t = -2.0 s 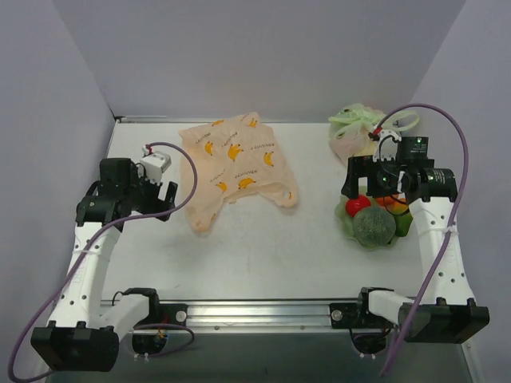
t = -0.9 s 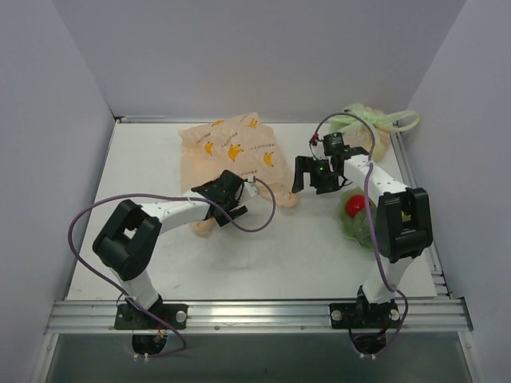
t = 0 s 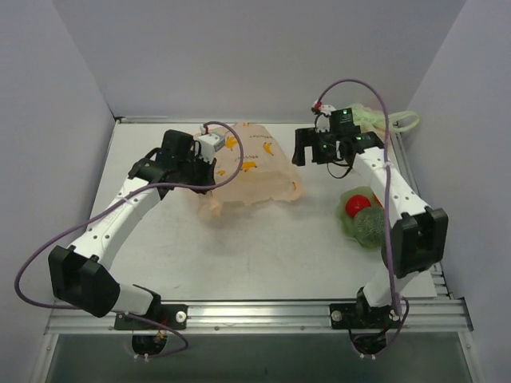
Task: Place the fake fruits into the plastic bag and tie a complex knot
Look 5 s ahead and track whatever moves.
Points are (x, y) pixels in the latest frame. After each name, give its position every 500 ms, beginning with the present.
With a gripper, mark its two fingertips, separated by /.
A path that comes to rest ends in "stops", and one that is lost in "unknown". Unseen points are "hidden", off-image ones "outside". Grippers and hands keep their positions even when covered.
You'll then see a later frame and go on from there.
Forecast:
pale orange banana-print plastic bag: (244, 168) (246, 163) (251, 164) (242, 175) (238, 185) (247, 203) (242, 206) (238, 206) (228, 201) (232, 203) (230, 198)
robot's left gripper: (216, 186)/(216, 186) (228, 167)/(228, 167) (235, 169)/(235, 169) (247, 177)/(247, 177) (219, 184)/(230, 187) (212, 171)/(234, 192) (235, 179)/(258, 195) (230, 173)/(257, 184) (222, 171)/(246, 182) (226, 176)/(252, 189) (224, 179)/(224, 179)
robot's right gripper: (293, 161)/(320, 158) (309, 180)/(328, 190) (290, 180)/(301, 203) (280, 174)/(292, 192) (276, 173)/(277, 174) (269, 182)/(270, 182) (263, 177)/(264, 177) (258, 178)/(260, 179) (258, 178)/(259, 178) (254, 178)/(255, 178) (263, 182)/(265, 182)

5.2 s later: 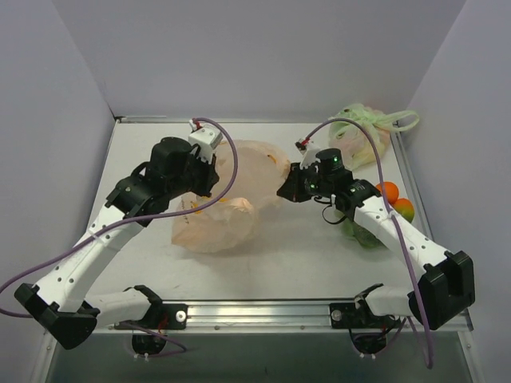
pale orange banana-print plastic bag: (228, 196) (232, 204) (233, 216) (232, 221) (233, 221) (234, 221) (232, 217) (228, 214) (219, 207) (224, 200) (236, 198)
orange fruit: (386, 194) (386, 194) (386, 194) (386, 194) (386, 194) (386, 194) (386, 188) (374, 177) (296, 168) (259, 194) (244, 179)
robot's left gripper: (218, 177)/(218, 177) (221, 190)/(221, 190) (226, 195)/(226, 195) (230, 199)/(230, 199) (231, 200)/(231, 200) (231, 200)/(231, 200) (228, 198)/(228, 198) (224, 194)/(224, 194) (220, 191)/(220, 191) (222, 175)/(222, 175) (227, 170)/(227, 170)
robot's right gripper: (278, 192)/(279, 192) (282, 197)/(304, 183) (361, 215)/(388, 200) (376, 227)/(405, 222) (390, 187)/(419, 189) (376, 187)/(402, 190) (375, 191)/(395, 194) (378, 172)/(397, 174) (290, 175)/(303, 159) (257, 205)/(265, 182) (238, 196)/(248, 171)

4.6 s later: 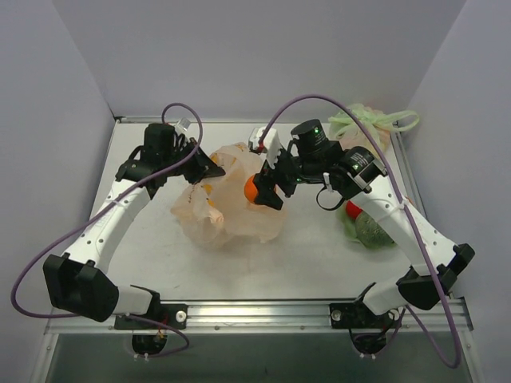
orange fruit: (259, 189) (239, 176) (243, 203) (224, 192) hidden hidden hidden hidden hidden hidden hidden
red apple: (358, 206) (358, 206) hidden (358, 206) (358, 206) (358, 206) (358, 206) (357, 203) (354, 172) (298, 168) (240, 201)
robot's left gripper: (224, 172)/(224, 172) (227, 169)/(227, 169) (225, 178)/(225, 178) (221, 178)/(221, 178) (222, 183)/(222, 183) (222, 184)/(222, 184) (223, 185)/(223, 185) (223, 185)/(223, 185) (222, 185)/(222, 185) stops
robot's right gripper: (255, 200)/(264, 177) (235, 189)/(246, 164) (235, 205)/(246, 179) (254, 192)/(268, 166) (331, 195)/(355, 182) (352, 199)/(375, 187) (346, 207)/(367, 196) (349, 208)/(363, 200) (345, 176)/(361, 167) (302, 156)/(315, 144) (238, 221)/(239, 197)

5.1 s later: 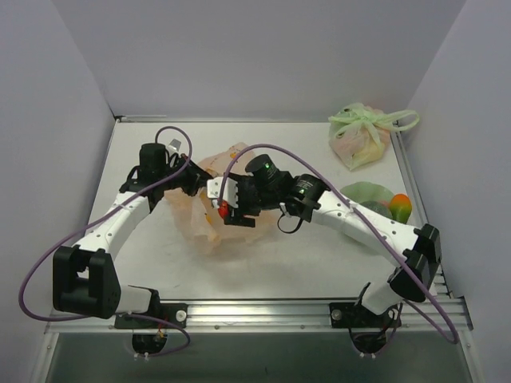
red apple: (229, 208) hidden (205, 195) (203, 195) (200, 196) (200, 196) (200, 196) (200, 196) (200, 196) (200, 196) hidden
green-orange mango: (399, 213) (399, 213) hidden hidden (399, 213) (399, 213) (398, 211) (375, 170) (285, 192) (242, 199) (229, 197)
green netted melon: (371, 221) (371, 221) (371, 221) (371, 221) (371, 221) (371, 221) (367, 219) (365, 217) stops
robot's right gripper: (230, 218)/(230, 194) (233, 220)/(228, 191) (296, 172)/(317, 137) (397, 212)/(429, 212) (403, 206)/(432, 218) (389, 200)/(415, 210) (390, 201)/(407, 209) (366, 159)/(385, 161) (263, 189)/(274, 173) (232, 207)/(240, 189) (203, 220)/(211, 203)

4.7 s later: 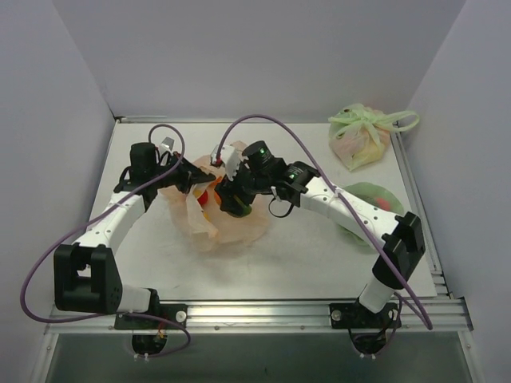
red apple: (200, 196) hidden hidden hidden hidden hidden (207, 211) stops
green-orange mango: (232, 199) (228, 197) (223, 195) (215, 193) (217, 196) (219, 199) stops
green netted melon: (363, 215) (363, 215) (363, 215) (363, 215) (363, 215) (363, 215) (363, 215) (362, 214) (366, 209) (355, 196) (310, 175)
robot's right gripper: (221, 208)/(230, 192) (203, 216)/(212, 199) (214, 219)/(226, 192) (236, 207)/(249, 178) (329, 225)/(346, 208) (384, 225)/(394, 222) (372, 232)/(379, 224) (373, 232)/(380, 223) (370, 230)/(371, 228) (388, 206)/(390, 204) (328, 189)/(328, 185)

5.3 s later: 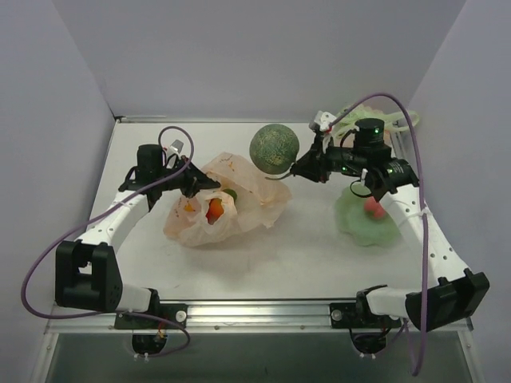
green-orange mango: (221, 202) (221, 202) hidden (224, 191) (224, 192) (224, 192) (224, 192) (224, 192) (224, 192) (224, 192) hidden
green netted melon: (274, 149) (236, 190) (227, 202) (225, 210) (226, 218) stops
pink peach: (375, 207) hidden (375, 207) (375, 207) hidden hidden (375, 207) (376, 206) (375, 194) (301, 196) (246, 211)
robot's left gripper: (220, 184)/(220, 184) (220, 177)/(220, 177) (220, 176)/(220, 176) (220, 172)/(220, 172) (221, 172)/(221, 172) (221, 173)/(221, 173) stops
robot's right gripper: (290, 170)/(291, 167) (257, 205)/(257, 202) (249, 212)/(250, 209) (241, 221)/(242, 219) (233, 194)/(249, 179) (301, 179)/(322, 167) (376, 208)/(402, 203) (367, 212)/(391, 204) (365, 211)/(384, 205) (290, 202)/(300, 185) (240, 222)/(249, 201)

